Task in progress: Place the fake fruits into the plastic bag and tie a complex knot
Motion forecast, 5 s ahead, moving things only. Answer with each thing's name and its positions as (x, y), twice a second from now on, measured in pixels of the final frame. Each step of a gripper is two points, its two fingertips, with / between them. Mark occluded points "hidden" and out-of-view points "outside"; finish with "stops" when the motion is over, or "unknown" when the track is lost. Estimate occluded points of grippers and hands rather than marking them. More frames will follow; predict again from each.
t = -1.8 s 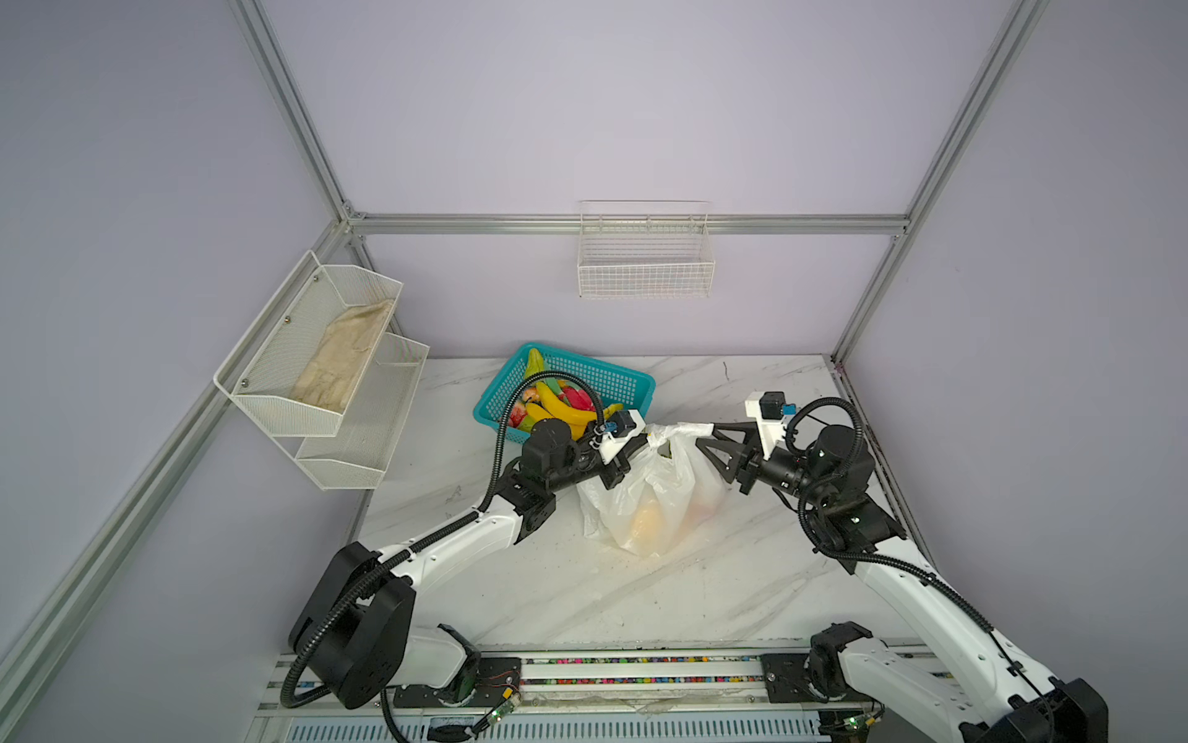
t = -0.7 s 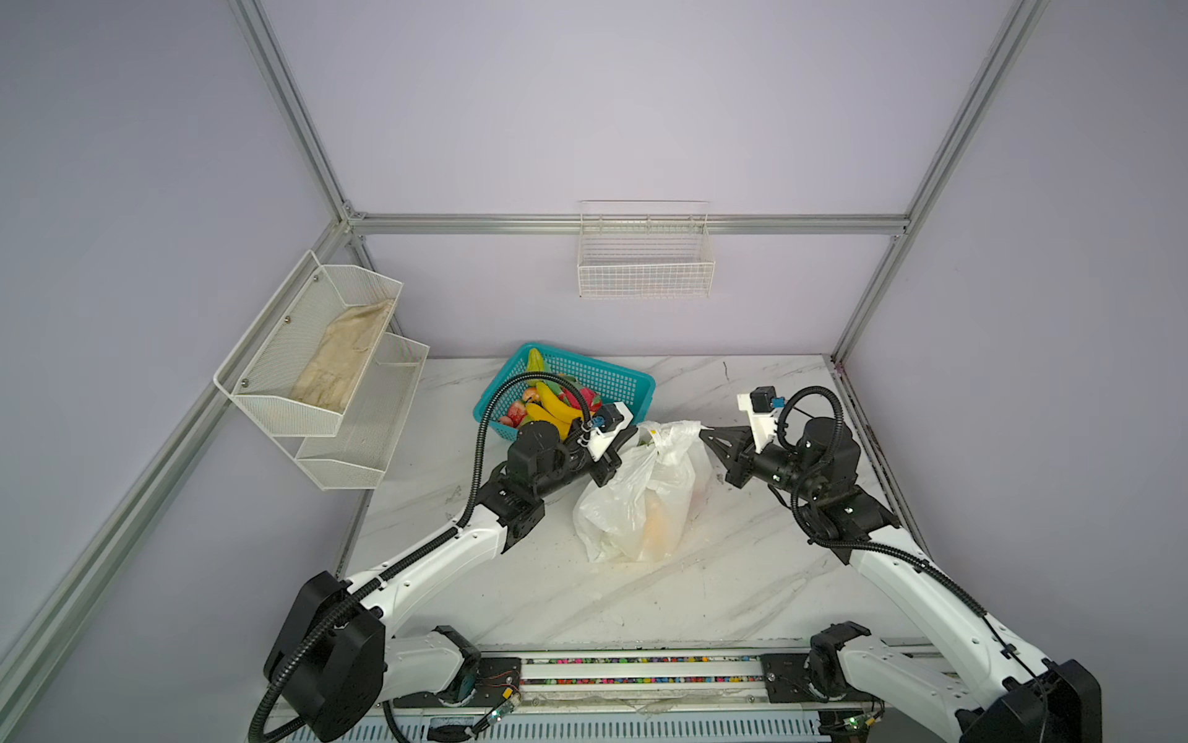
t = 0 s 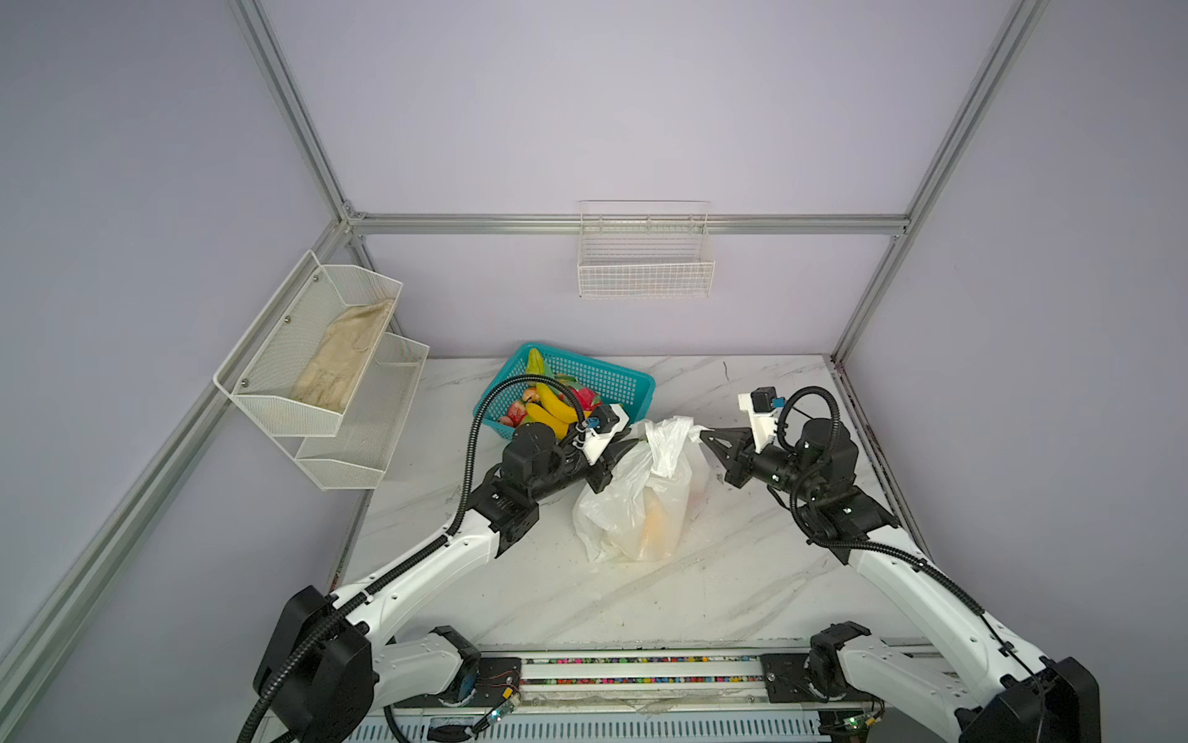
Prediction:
robot's left gripper: (631, 431)/(637, 440) (634, 440)/(649, 463) (631, 440)/(650, 467) (636, 432)/(653, 462) (638, 421)/(651, 441) (646, 426)/(658, 438) (647, 427)/(656, 436) (653, 427)/(654, 428) (648, 433)/(648, 434) stops
robot's right gripper: (702, 434)/(702, 434) (692, 421)/(692, 421) (687, 418)/(688, 418) (688, 418)/(688, 418) (688, 418)/(688, 418) (684, 417)/(684, 417) (684, 412)/(684, 412) (687, 410)/(687, 410) (684, 422)/(708, 396) (663, 424)/(683, 380) (653, 435)/(664, 405)

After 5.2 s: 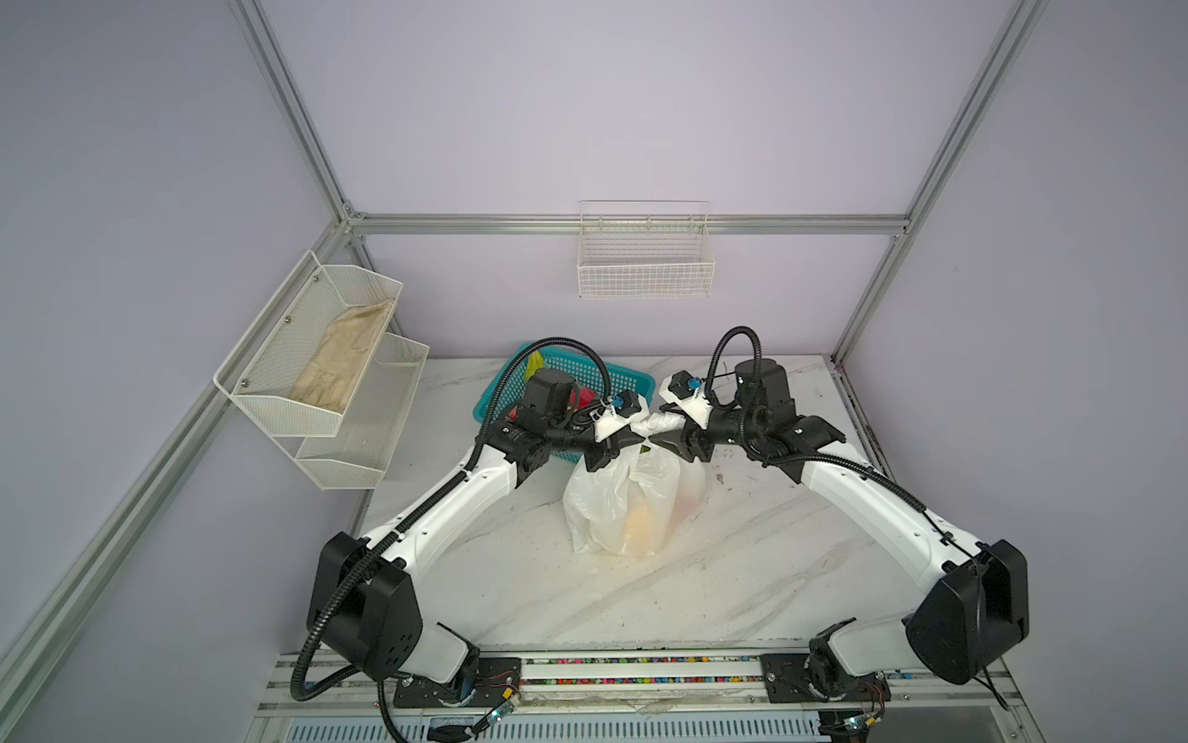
robot's left gripper: (644, 437)/(644, 438) (643, 435)/(643, 436) (635, 421)/(640, 434) (635, 430)/(636, 432) (638, 429)/(639, 430) (648, 437)/(649, 438) (626, 440)/(641, 455) (615, 451)/(616, 452) (643, 456)/(648, 461) (621, 442)/(638, 463) (598, 440)/(606, 450)
robot's right gripper: (651, 437)/(661, 411) (652, 429)/(652, 429) (655, 431)/(655, 431) (659, 427)/(659, 426) (660, 419)/(660, 419) (637, 425)/(637, 425) (631, 421)/(631, 421) (632, 417)/(632, 417) (626, 423)/(626, 423) stops

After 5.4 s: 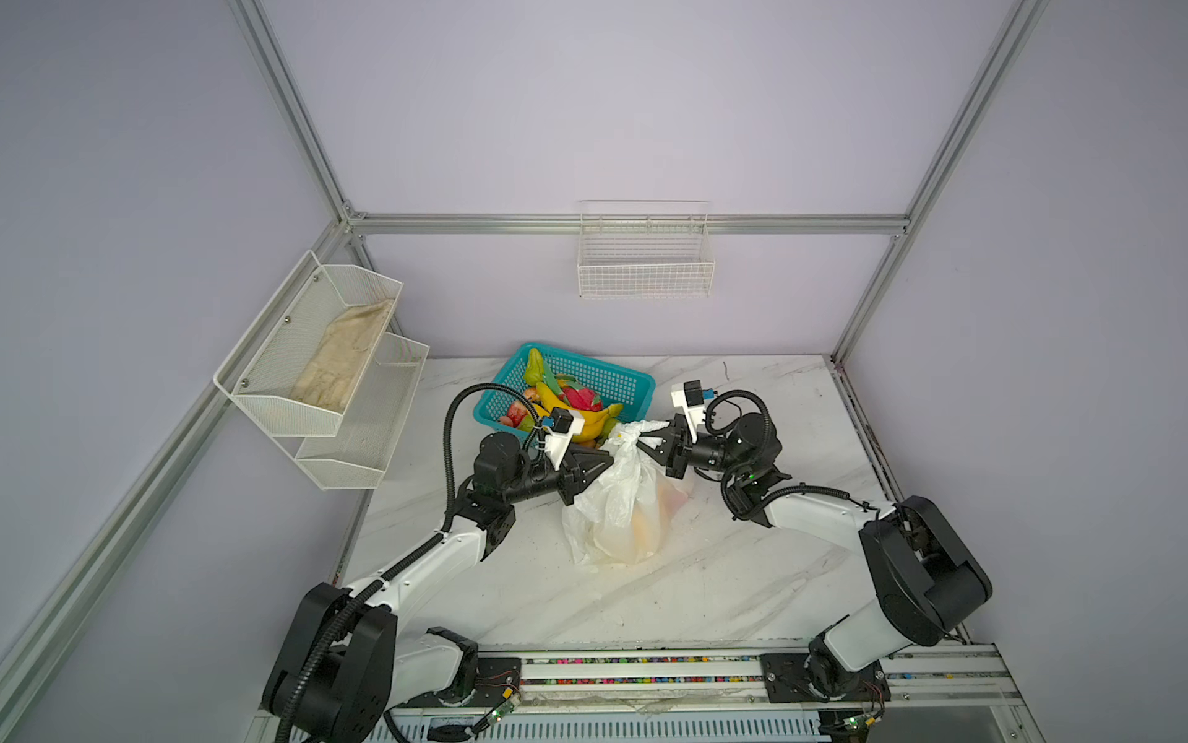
robot's left gripper: (608, 455)/(612, 460) (614, 447)/(619, 454) (626, 449)/(631, 460) (641, 454)/(651, 470) (624, 452)/(638, 468) (628, 458)/(631, 461) (620, 453)/(621, 454) stops
robot's right gripper: (627, 435)/(627, 435) (627, 446)/(627, 446) (625, 446)/(625, 445) (634, 448)/(634, 448) (632, 456)/(632, 455) (632, 456)/(632, 456) (634, 453)/(633, 445) (662, 453)/(668, 435) (653, 435)/(663, 413) (649, 439)/(654, 425) (654, 432)/(654, 431)

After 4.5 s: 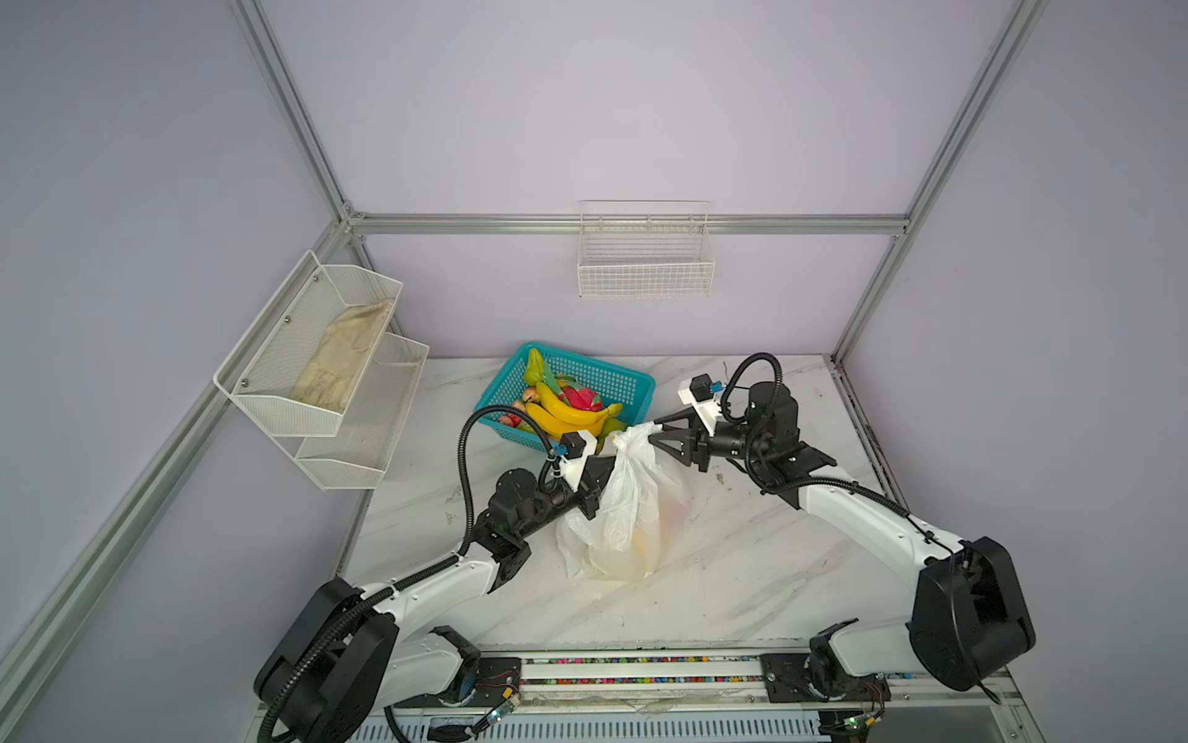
white plastic bag with fruit: (626, 507) (626, 507) (624, 503) (622, 499) (620, 495) (618, 490) (621, 490) (640, 489) stops
robot's left gripper: (620, 459)/(621, 460) (617, 459)/(618, 460) (599, 454)/(599, 455) (590, 437)/(592, 438) (577, 434)/(578, 435) (552, 431)/(554, 431) (540, 443)/(541, 443) (513, 450)/(514, 450) (545, 432)/(577, 435) (580, 420)/(603, 420) (595, 422)/(596, 422)
robot's right gripper: (649, 439)/(654, 425) (654, 432)/(654, 431) (672, 426)/(672, 426) (674, 441)/(674, 440) (679, 442)/(679, 442) (687, 448)/(687, 447) (698, 458)/(698, 458) (722, 460)/(722, 460) stops

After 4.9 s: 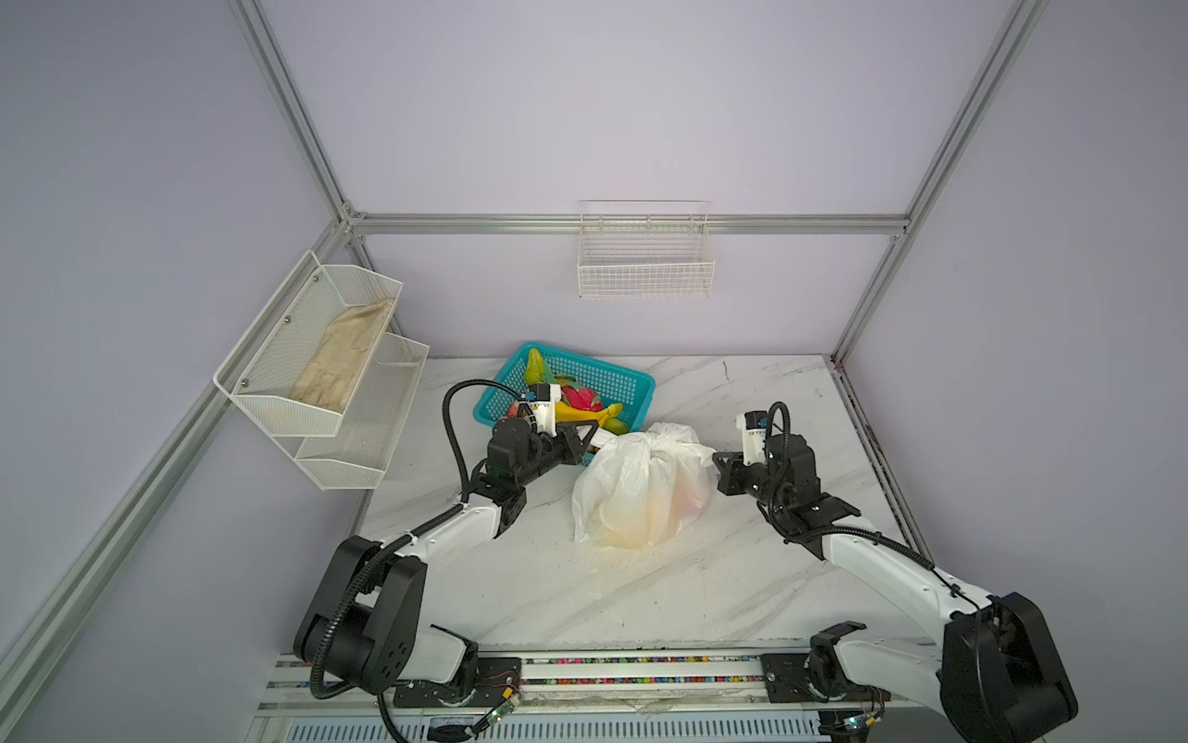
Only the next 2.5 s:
robot's left gripper: (595, 423)/(597, 423) (566, 457)/(567, 457) (530, 451)/(564, 453) (439, 442)/(491, 434) (443, 459)/(489, 453) (450, 460)/(495, 457)
robot's right gripper: (716, 456)/(716, 456) (724, 470)/(724, 470) (735, 450)/(759, 453) (760, 420)/(805, 431) stops

